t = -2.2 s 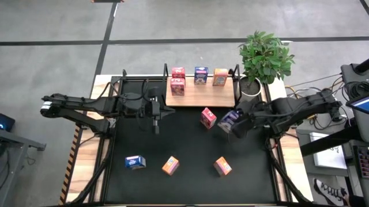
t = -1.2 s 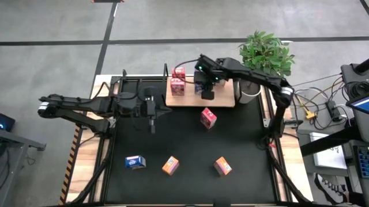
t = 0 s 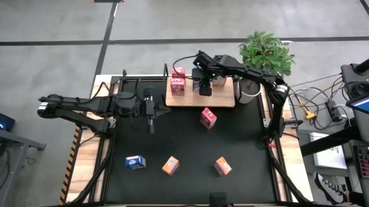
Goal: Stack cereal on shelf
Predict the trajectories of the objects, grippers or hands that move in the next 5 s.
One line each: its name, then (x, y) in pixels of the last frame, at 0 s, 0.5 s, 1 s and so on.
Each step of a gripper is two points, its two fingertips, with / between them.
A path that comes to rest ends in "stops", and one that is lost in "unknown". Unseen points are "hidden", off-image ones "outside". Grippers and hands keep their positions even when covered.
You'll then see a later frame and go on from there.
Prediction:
right gripper: (199, 90)/(199, 80) (199, 91)/(199, 81) (199, 91)/(199, 81) (199, 91)/(200, 81) (199, 91)/(201, 81) (200, 91)/(202, 80) (201, 92)/(204, 79) (202, 93)/(206, 78) (204, 103)/(206, 87) (205, 114)/(206, 98) (207, 126)/(206, 109)

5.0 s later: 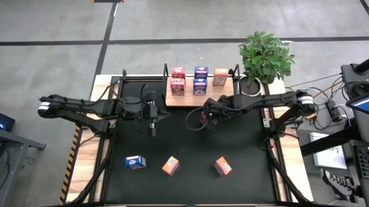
red cereal box: (208, 118) (208, 118) (199, 114) (189, 105) (183, 98) (185, 97) (186, 98) (182, 97) (180, 97) stops
right gripper: (207, 126)/(206, 109) (206, 124)/(207, 112) (198, 119)/(199, 108) (188, 110)/(189, 99) (183, 102)/(184, 92) (184, 101)/(185, 91) (193, 100)/(193, 89) (187, 101)/(190, 90) (185, 101)/(188, 90) stops

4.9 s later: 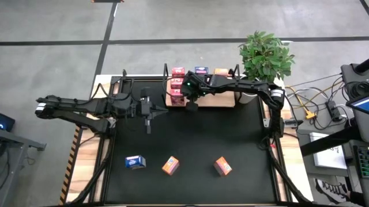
orange cereal box: (223, 167) (223, 167) (223, 167) (223, 167) (223, 167) (223, 167) (222, 167) (220, 164) (216, 133) (217, 103) (219, 94)
left gripper: (168, 109)/(168, 111) (169, 114)/(169, 116) (170, 121)/(170, 122) (170, 124)/(170, 126) (171, 123)/(171, 125) (172, 122)/(172, 123) (172, 121)/(172, 123) (172, 122)/(172, 124) (171, 127)/(171, 129) (171, 131)/(171, 133) (171, 132)/(171, 133)
right gripper: (183, 102)/(186, 91) (194, 114)/(194, 102) (211, 150)/(209, 135) (219, 173)/(221, 156) (218, 173)/(224, 156) (217, 172)/(223, 157) (217, 171)/(223, 159) (216, 168)/(222, 157) (213, 138)/(217, 127) (215, 108)/(218, 97) (216, 99)/(220, 89)

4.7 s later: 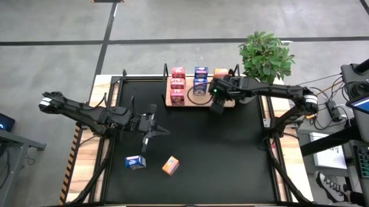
left gripper: (171, 132)/(171, 134) (171, 131)/(171, 133) (170, 130)/(170, 132) (169, 120)/(169, 122) (167, 110)/(167, 112) (167, 110)/(167, 111) (167, 109)/(167, 111) (167, 110)/(167, 112) (168, 112)/(168, 113) stops

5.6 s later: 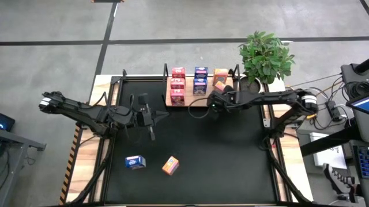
right gripper: (220, 96)/(225, 93) (224, 98)/(229, 92) (226, 98)/(231, 91) (227, 97)/(232, 91) (227, 97)/(232, 91) (227, 97)/(232, 91) (226, 96)/(230, 89) (223, 95)/(228, 88) (220, 96)/(225, 88) (220, 95)/(225, 87) (216, 91)/(225, 83)

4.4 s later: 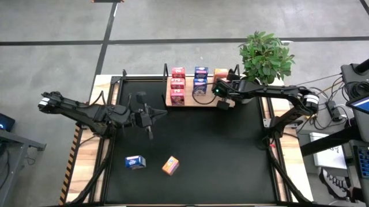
right gripper: (221, 96)/(225, 88) (217, 92)/(225, 83) (216, 90)/(225, 81) (216, 90)/(225, 81) (216, 90)/(225, 81) (217, 90)/(225, 81) (219, 91)/(224, 81) stops

